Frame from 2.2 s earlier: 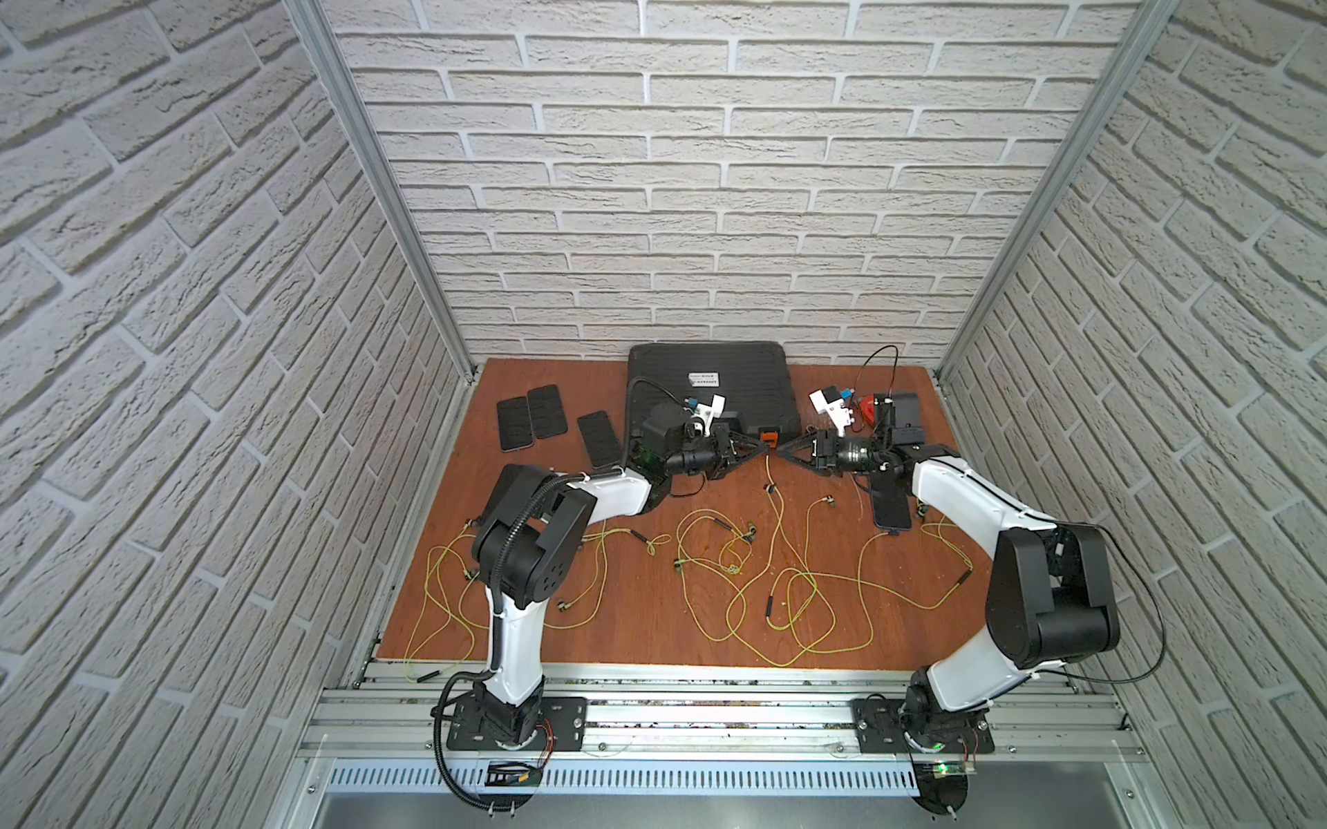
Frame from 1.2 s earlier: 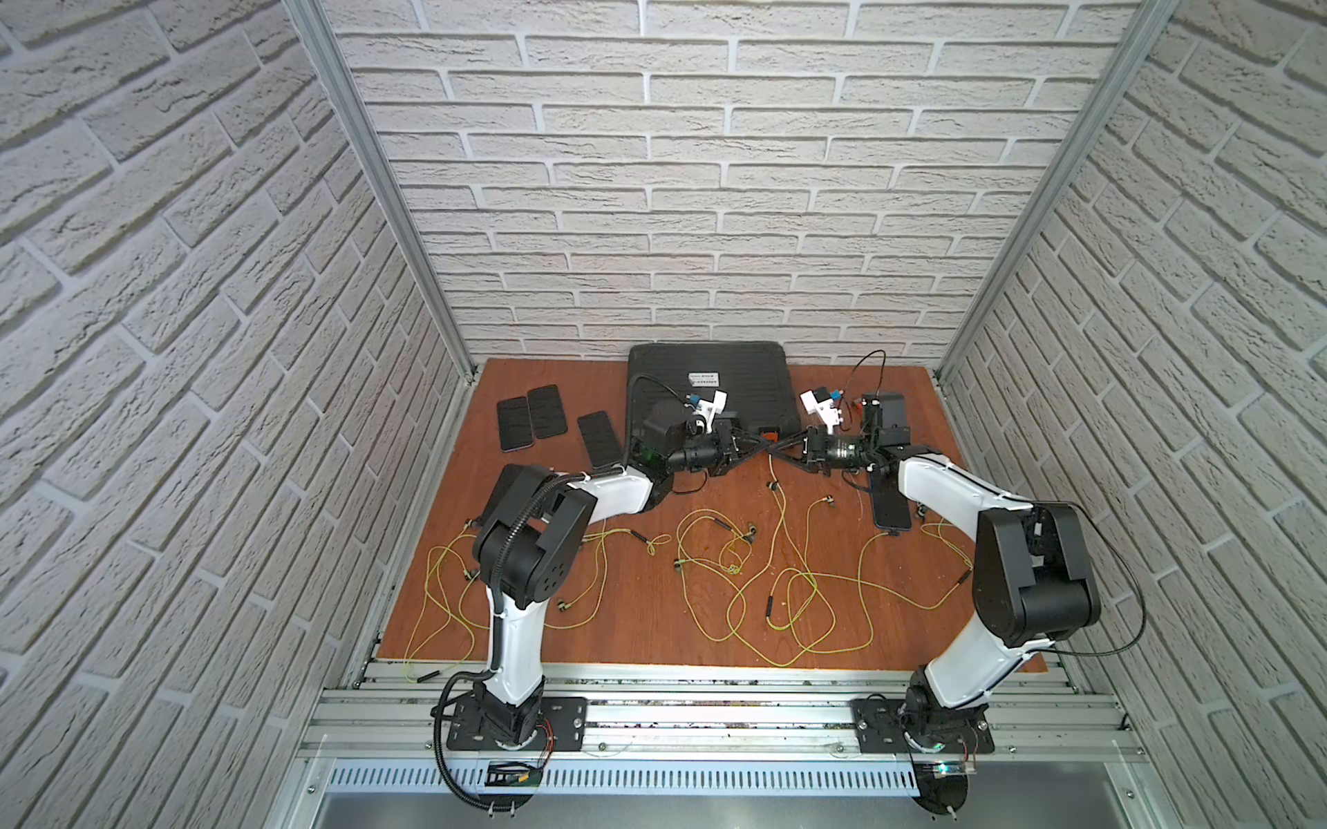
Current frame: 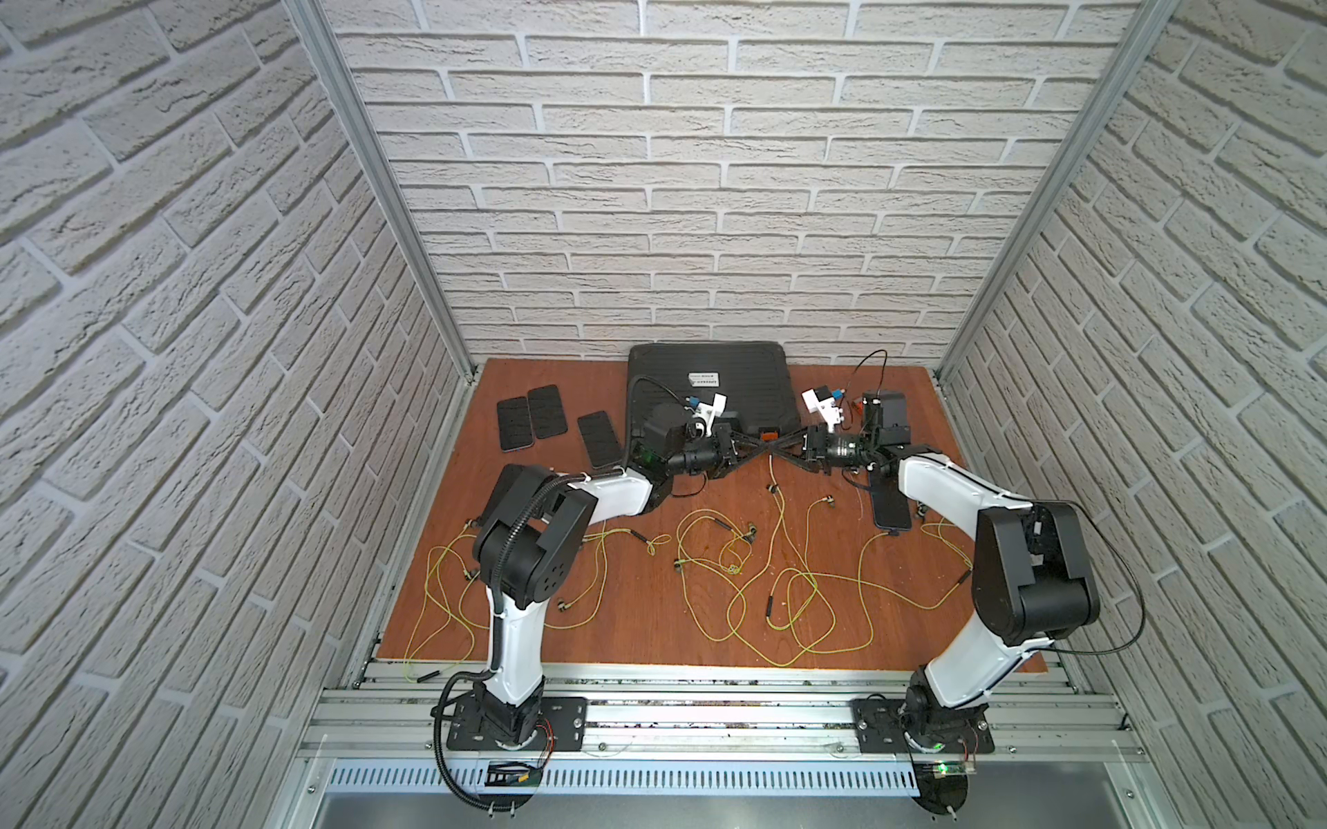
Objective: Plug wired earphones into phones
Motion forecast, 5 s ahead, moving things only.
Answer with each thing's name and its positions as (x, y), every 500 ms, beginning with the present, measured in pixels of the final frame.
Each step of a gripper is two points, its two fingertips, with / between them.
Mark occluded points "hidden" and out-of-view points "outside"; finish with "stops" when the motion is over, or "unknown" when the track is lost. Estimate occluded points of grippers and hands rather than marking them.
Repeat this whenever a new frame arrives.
robot's left gripper: (765, 448)/(766, 447) (766, 448)/(766, 447) (766, 448)/(767, 447) (746, 446)/(755, 438) (626, 430)/(653, 411) (568, 442)/(603, 428) (560, 448)/(601, 432) (570, 432)/(611, 423) (576, 442)/(618, 438) (581, 460)/(618, 455) (573, 460)/(609, 453)
robot's right gripper: (770, 446)/(772, 449) (769, 449)/(770, 451) (768, 448)/(769, 450) (771, 448)/(771, 449) (793, 459)/(794, 459) (807, 492)/(809, 493) (794, 497)/(796, 497) stops

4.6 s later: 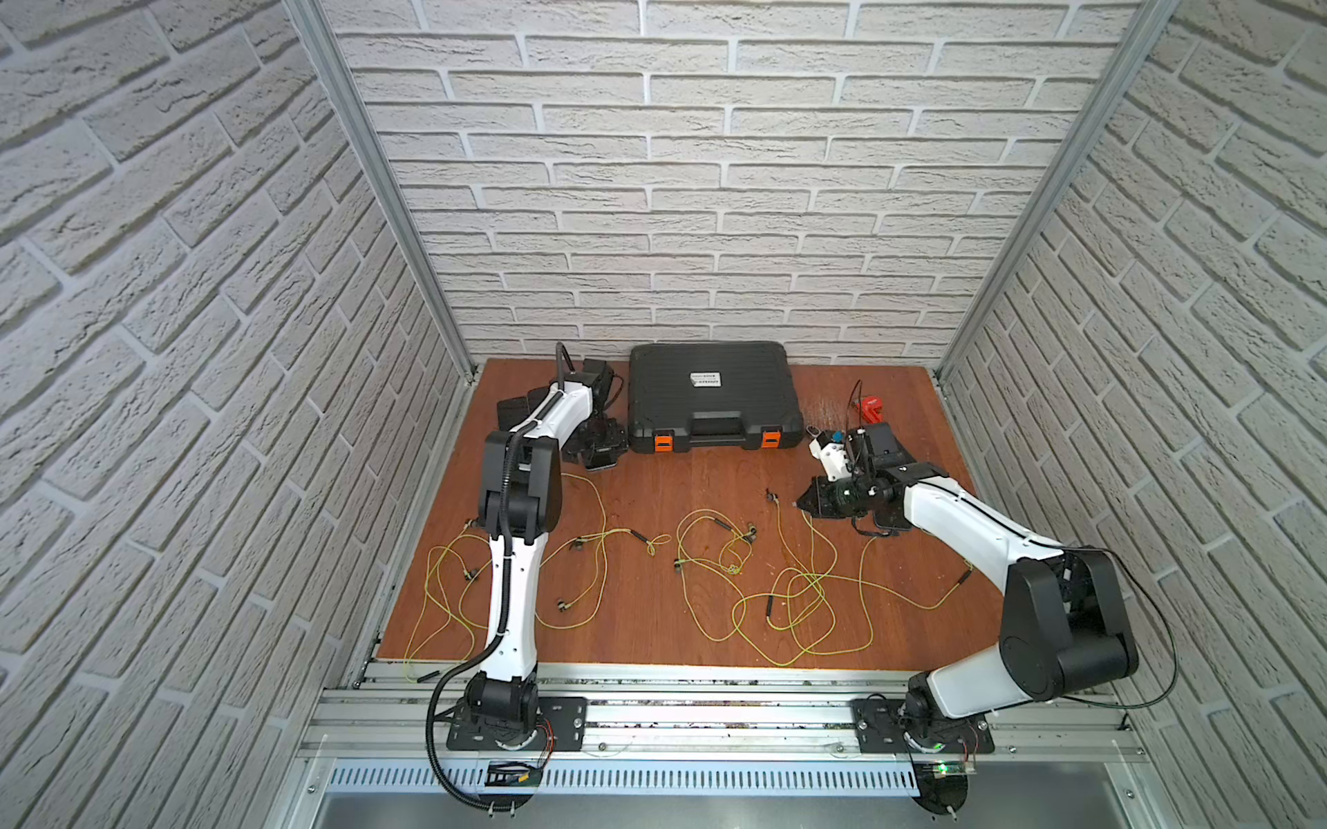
black smartphone: (597, 439) (593, 438) (591, 438) (592, 449) (608, 448) (645, 439) (668, 437) (675, 437) stops
robot's left gripper: (578, 462)/(617, 456) (574, 456)/(610, 448) (577, 449)/(609, 445) (579, 456)/(611, 451) (587, 445)/(618, 427) (655, 449)/(674, 419) (674, 458)/(677, 421) stops
robot's right gripper: (799, 504)/(801, 504) (799, 504)/(802, 505) (800, 505)/(802, 505) (799, 503)/(801, 503) (783, 498)/(785, 498) (751, 485)/(753, 485) (723, 468)/(725, 468) (720, 456)/(722, 456) (718, 452)/(720, 451) stops

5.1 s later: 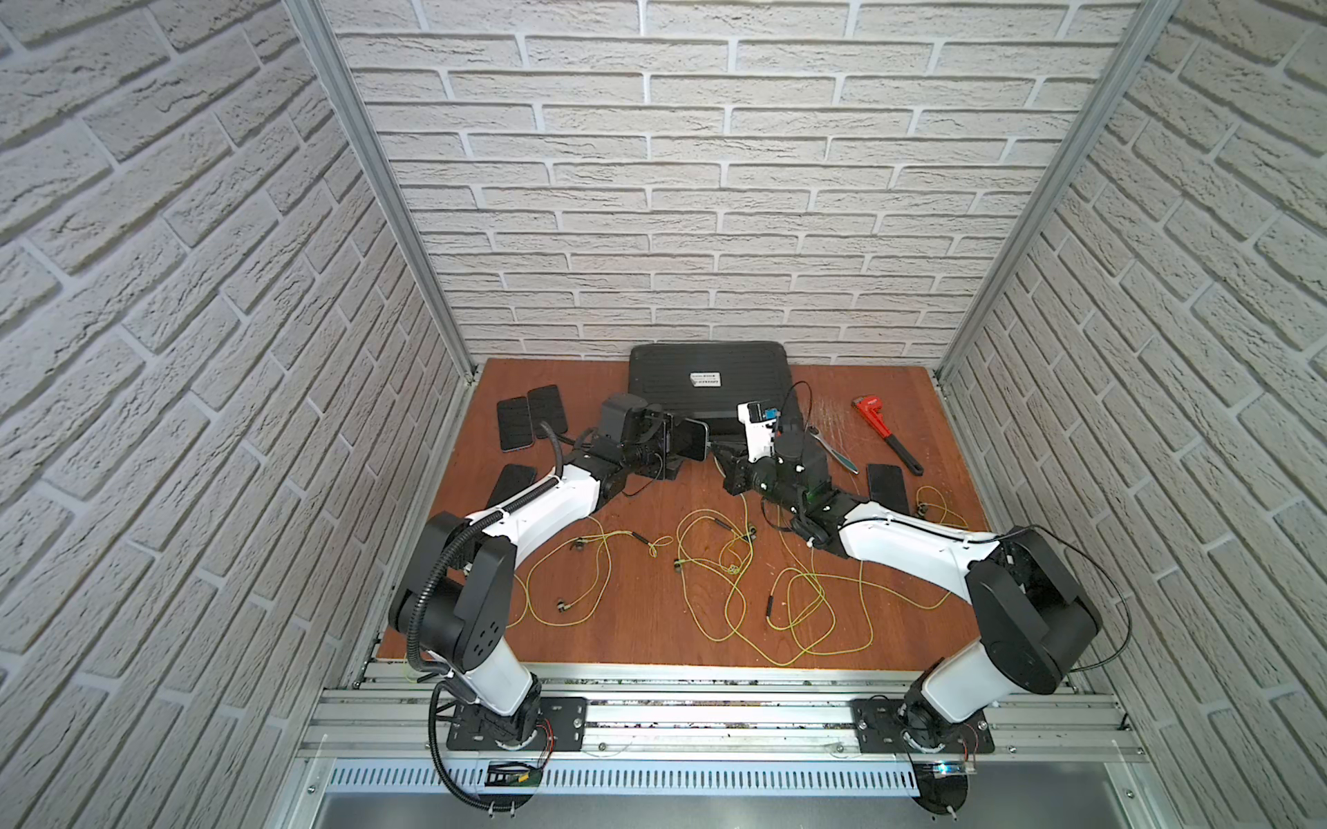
black smartphone: (680, 437) (680, 437) (693, 437) (748, 439) (800, 483) (792, 499) stops
robot's left gripper: (683, 455)/(684, 418) (684, 455)/(685, 418) (695, 458)/(698, 422) (731, 445)/(756, 418) (780, 501)/(814, 495) (778, 506)/(813, 502) (776, 495)/(818, 490) (710, 464)/(736, 463) (736, 524)/(754, 529) (735, 532)/(752, 542) (737, 524)/(743, 527)
robot's right gripper: (713, 447)/(715, 447) (710, 445)/(712, 445) (704, 455)/(725, 447) (821, 462)/(845, 464) (835, 489)/(859, 493) (835, 489)/(859, 493) (832, 497)/(856, 502) (804, 522)/(826, 523) stops

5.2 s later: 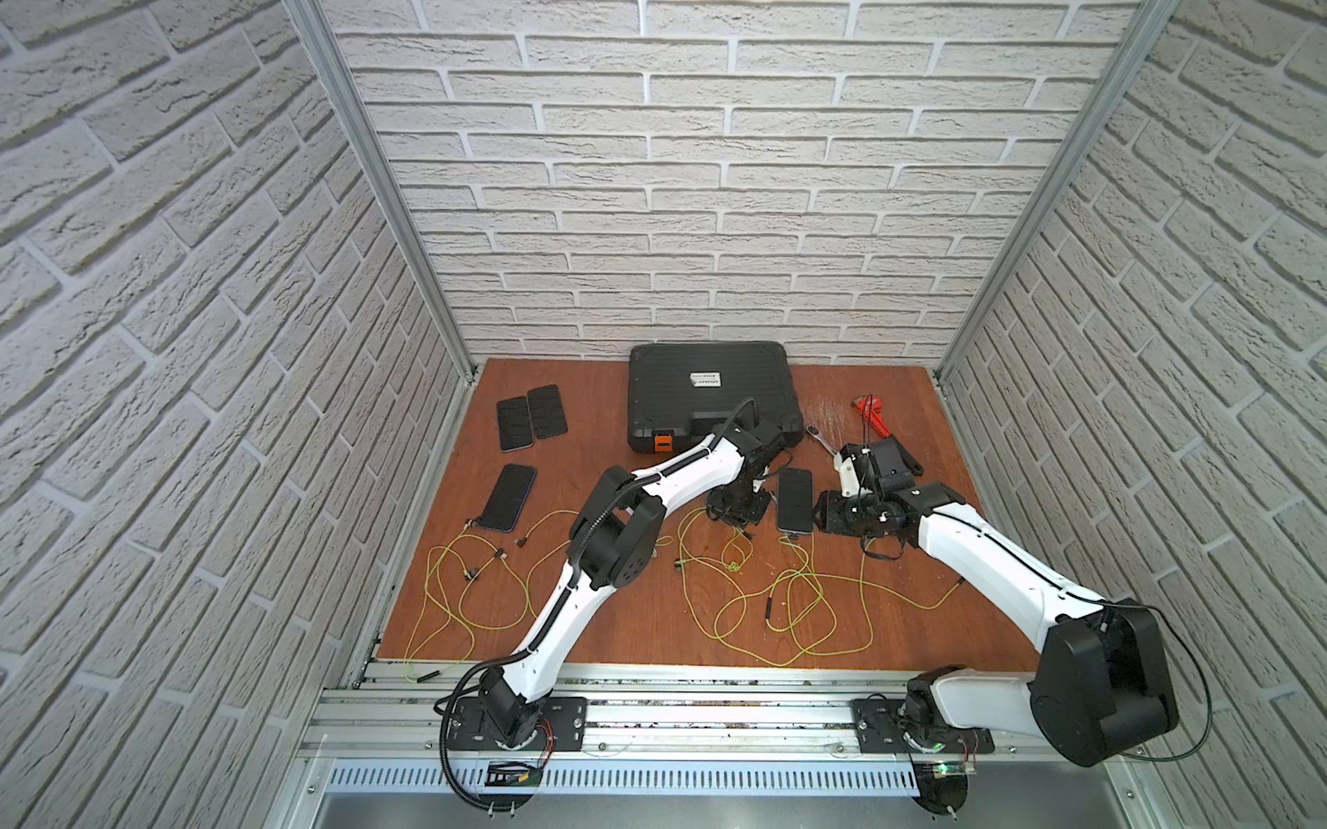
robot's left gripper: (737, 523)/(743, 525) (736, 519)/(744, 522) (732, 513)/(733, 513) (716, 498)/(719, 498) (682, 492)/(693, 488) (679, 488)/(690, 484) (692, 481)/(712, 467) (714, 483)/(730, 459) (722, 486)/(736, 462) (720, 462)/(721, 461) (736, 444)/(736, 443)
robot's right gripper: (812, 516)/(834, 519) (813, 516)/(835, 519) (809, 517)/(830, 520) (762, 517)/(775, 513) (735, 523)/(743, 518) (733, 519)/(734, 518) (740, 500)/(740, 499) (742, 499)/(743, 498) (745, 482)/(746, 482) (749, 497)/(758, 493) (781, 489)/(788, 489)

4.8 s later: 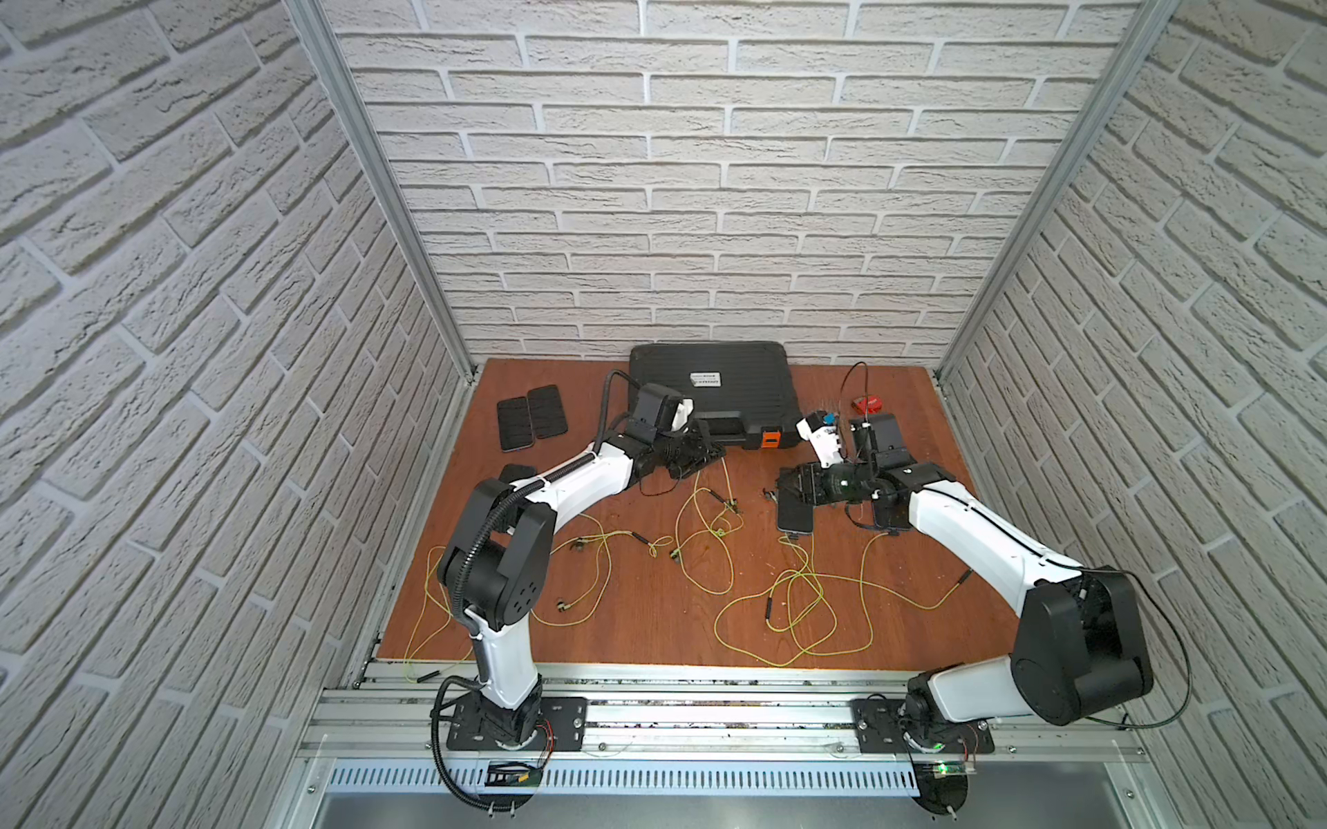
yellow wired earphones: (703, 524) (716, 509) (724, 501) (726, 505) stops
robot's left gripper: (724, 452)/(725, 452) (749, 441)/(750, 440) (756, 432)/(757, 432) (757, 431)/(758, 431) (711, 443)/(732, 443) (742, 490)/(766, 500) (752, 490)/(773, 499) (759, 497)/(769, 501) (762, 499)/(763, 500) (760, 495)/(761, 495) (746, 488)/(747, 488)
robot's right gripper: (776, 485)/(787, 483) (768, 492)/(774, 492) (739, 474)/(745, 470) (741, 459)/(741, 459) (764, 461)/(764, 461) (780, 471)/(781, 472) (777, 473)/(778, 473) (777, 473)/(777, 473) (776, 472)/(777, 473) (770, 469)/(783, 477) (776, 487)/(786, 488)

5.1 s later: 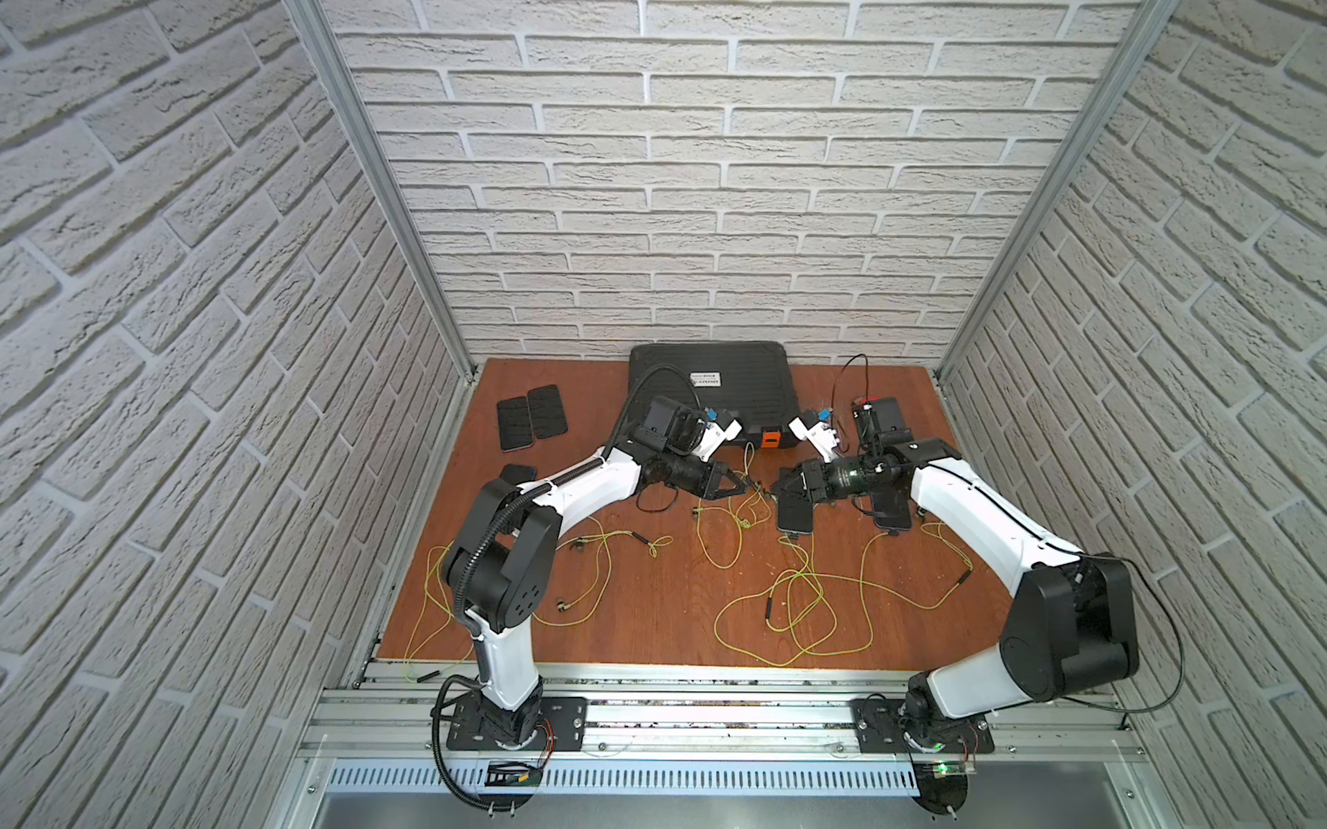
robot's left gripper: (745, 490)/(746, 490) (749, 497)/(749, 497) (750, 496)/(750, 496) (750, 497)/(751, 497) (750, 497)/(751, 498) (750, 497)/(750, 498) (748, 497)/(751, 499) (686, 465)/(705, 473) (536, 468)/(584, 459) (485, 494)/(532, 485) (486, 495)/(530, 490)
robot's right gripper: (772, 491)/(779, 491) (758, 488)/(760, 488) (755, 492)/(756, 492) (754, 491)/(754, 491) (753, 492)/(754, 492) (750, 491)/(751, 491) (751, 490)/(751, 490) (751, 483)/(752, 483) (754, 490)/(755, 490) stops

